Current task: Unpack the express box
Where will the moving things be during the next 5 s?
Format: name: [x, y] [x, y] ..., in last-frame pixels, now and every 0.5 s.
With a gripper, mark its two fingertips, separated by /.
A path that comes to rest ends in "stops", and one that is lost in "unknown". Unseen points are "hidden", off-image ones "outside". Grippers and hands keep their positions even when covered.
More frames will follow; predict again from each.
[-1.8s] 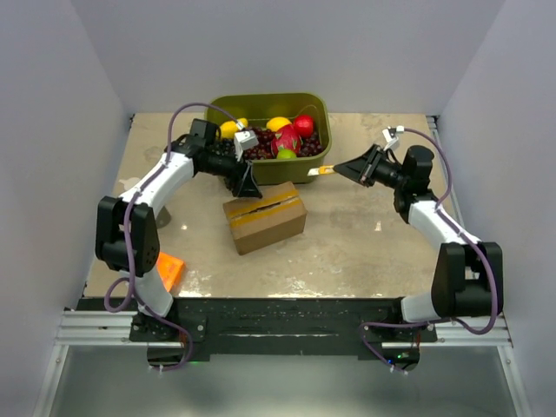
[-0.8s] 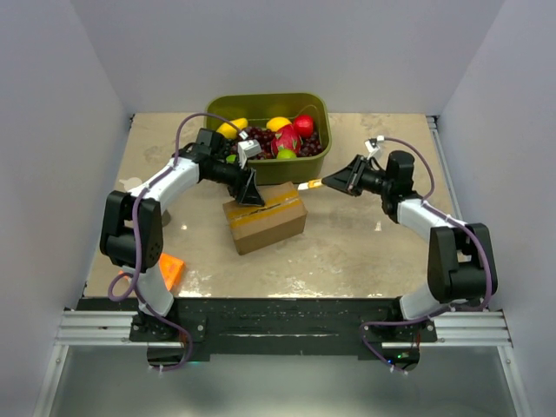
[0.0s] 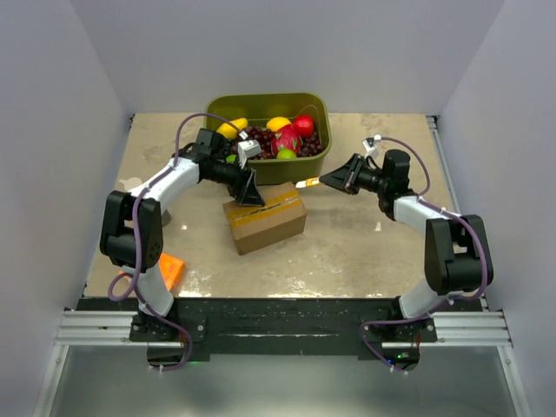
yellow utility knife: [320, 180] [319, 182] [320, 186] [324, 195] [326, 202] [330, 203] [338, 198] [345, 192] [332, 189] [321, 187] [319, 188]
robot's left gripper: [259, 193]/[265, 203] [259, 194]/[265, 204] [258, 195]/[264, 203] [259, 196]/[264, 202] [262, 197]/[266, 202] [264, 196]/[268, 199] [263, 187]/[267, 189] [256, 191]/[258, 193] [257, 192]/[257, 192] [259, 194]/[262, 196] [260, 195]/[262, 196]
robot's right gripper: [320, 179]/[321, 180] [319, 180]/[320, 181] [320, 185]/[321, 186] [322, 195]/[323, 197] [326, 202]/[327, 203] [330, 212]/[331, 213] [333, 231]/[334, 232] [345, 198]/[346, 199] [325, 191]/[326, 192] [322, 192]/[323, 193] [320, 193]/[321, 194]

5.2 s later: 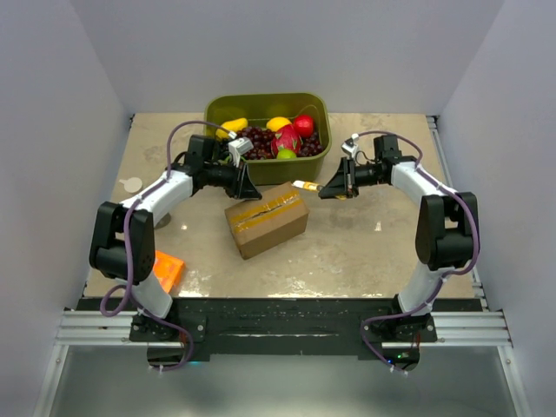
yellow utility knife: [318, 189] [327, 185] [325, 190] [324, 196] [327, 204] [331, 213] [336, 211] [340, 198] [338, 204] [335, 212] [337, 212]
robot's left gripper: [260, 195]/[261, 196] [260, 195]/[262, 196] [261, 194]/[262, 195] [262, 194]/[263, 195] [262, 195]/[263, 196] [261, 188]/[262, 189] [262, 189]/[263, 190] [272, 199]/[272, 200] [272, 199]/[272, 200] [270, 196]/[270, 197] [256, 181]/[256, 181]
robot's right gripper: [320, 195]/[320, 196] [326, 191]/[327, 192] [321, 198]/[322, 199] [323, 202]/[323, 203] [325, 210]/[325, 211] [328, 220]/[329, 222] [342, 207]/[343, 208] [341, 205]/[342, 206] [339, 213]/[340, 213] [336, 217]/[337, 218] [331, 230]/[332, 231]

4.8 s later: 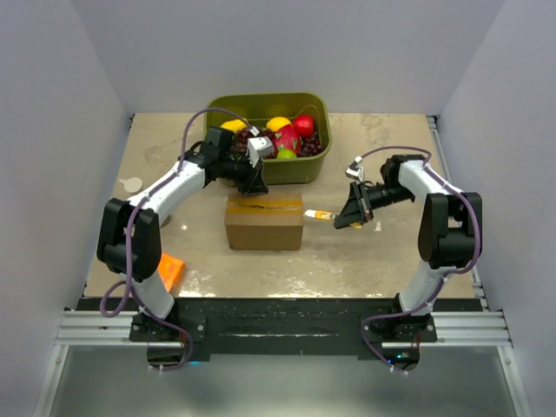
yellow utility knife: [333, 218] [342, 205] [367, 182] hidden [400, 210] hidden hidden hidden hidden hidden hidden
robot's left gripper: [266, 189]/[267, 190] [256, 182]/[256, 182] [261, 189]/[263, 192] [254, 187]/[259, 212] [256, 202]/[261, 228] [254, 190]/[264, 216] [248, 188]/[258, 209] [247, 181]/[249, 183] [248, 185]/[248, 185] stops
robot's right gripper: [334, 225]/[335, 226] [340, 217]/[341, 218] [387, 196]/[389, 193] [392, 211]/[406, 194] [333, 197]/[350, 170] [292, 215]/[307, 194] [284, 214]/[301, 197] [285, 217]/[301, 199] [290, 209]/[300, 182] [289, 233]/[279, 209] [280, 239]/[272, 223]

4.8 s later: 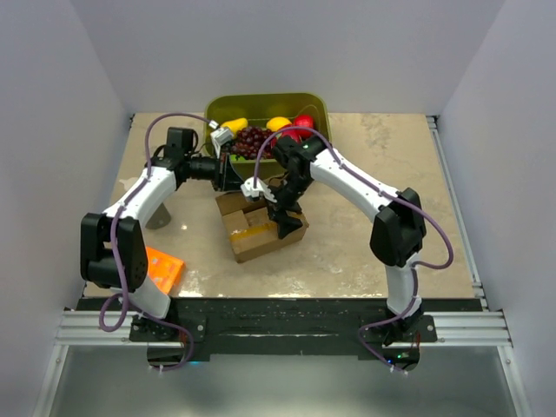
cardboard box with yellow tape: [263, 222] [265, 225] [266, 226] [267, 219] [265, 216] [268, 216] [272, 217] [273, 220] stops
small brown printed package: [261, 219] [263, 221] [267, 224] [270, 219] [269, 215] [273, 213] [276, 214] stops
robot's right gripper: [280, 237]/[271, 220] [280, 234]/[278, 229] [302, 247]/[298, 228] [289, 216]/[289, 192] [258, 216]/[259, 205] [281, 213]/[286, 204] [296, 187]/[305, 176] [281, 206]/[294, 186] [282, 207]/[290, 195] [286, 200]/[287, 200] [284, 174]/[284, 173]

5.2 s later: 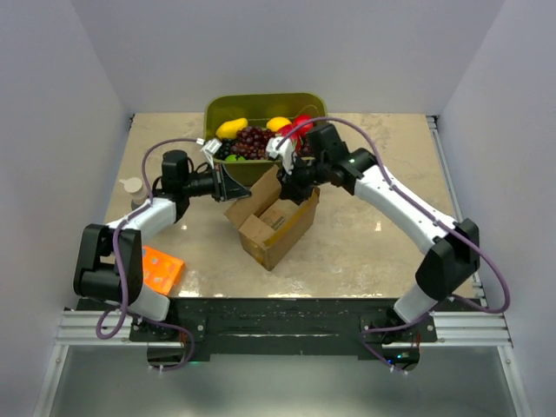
small brown printed package: [277, 217] [277, 218] [277, 219] [277, 220] [274, 214] [274, 213] [274, 212] [294, 181] [382, 149] [380, 158] [385, 168]
robot's right gripper: [280, 196]/[282, 192] [285, 206]/[287, 201] [285, 211]/[288, 204] [285, 204]/[285, 204] [286, 181]/[287, 177] [282, 205]/[286, 196] [282, 204]/[282, 204] [302, 148]/[302, 147] [406, 135]/[407, 135] [383, 131]/[396, 130] [278, 196]/[279, 192]

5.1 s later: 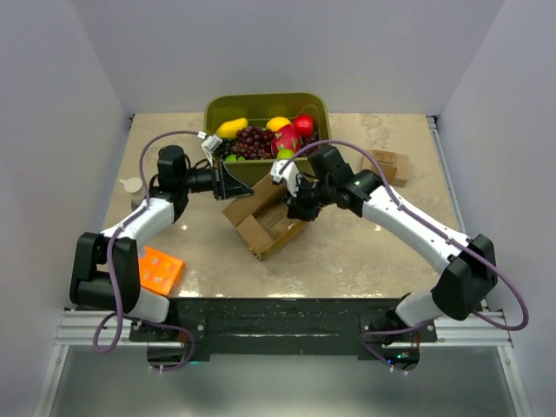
cardboard box with yellow tape: [272, 215] [274, 219] [277, 222] [278, 224] [279, 223] [280, 222] [280, 222] [282, 222] [285, 221] [289, 209] [287, 209]
robot's right gripper: [288, 215]/[289, 212] [295, 218]/[296, 213] [291, 221]/[298, 209] [289, 225]/[297, 217] [293, 213]/[293, 213] [287, 196]/[288, 196] [294, 221]/[300, 213] [279, 221]/[291, 207] [288, 208]/[288, 208] [282, 200]/[282, 200] [295, 203]/[299, 193]

